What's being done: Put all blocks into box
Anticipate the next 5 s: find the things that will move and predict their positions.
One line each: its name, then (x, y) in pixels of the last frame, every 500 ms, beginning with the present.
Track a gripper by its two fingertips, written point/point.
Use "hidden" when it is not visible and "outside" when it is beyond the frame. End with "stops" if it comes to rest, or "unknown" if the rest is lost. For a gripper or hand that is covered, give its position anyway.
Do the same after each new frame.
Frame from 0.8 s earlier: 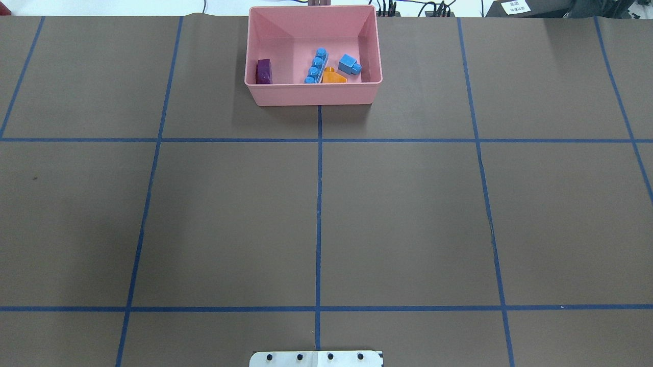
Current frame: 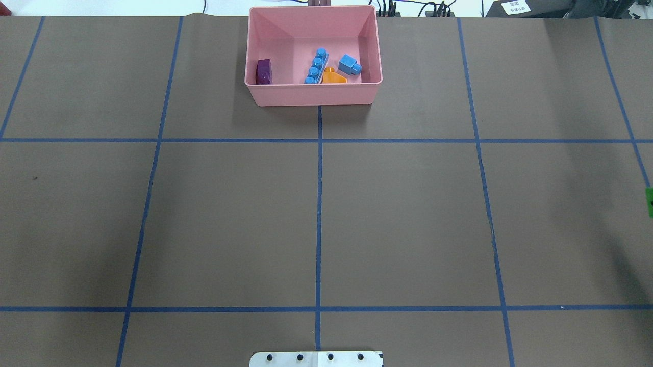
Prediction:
green block: (651, 202) (599, 126) (546, 51) (470, 23) (394, 15) (332, 22) (311, 34) (294, 60) (284, 76) stops
robot's right gripper: outside (600, 122)/(616, 121) (535, 55)/(551, 55) (457, 23)/(473, 24) (381, 14)/(396, 17) (326, 26)/(340, 30) (298, 39)/(312, 44) (271, 26)/(308, 40) (295, 15)/(334, 26) (383, 22)/(426, 26) (532, 61)/(574, 57)

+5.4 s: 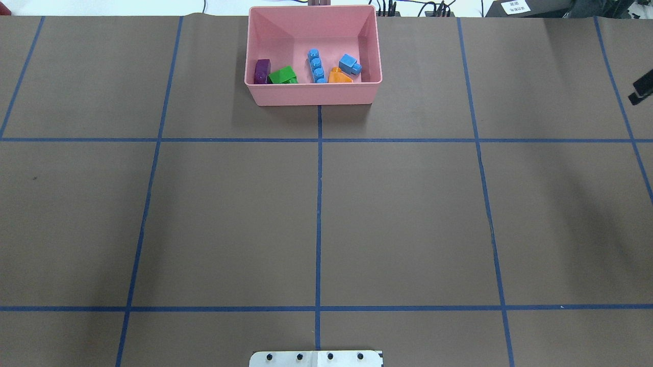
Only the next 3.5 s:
robot's right gripper: (636, 103)/outside outside outside stops

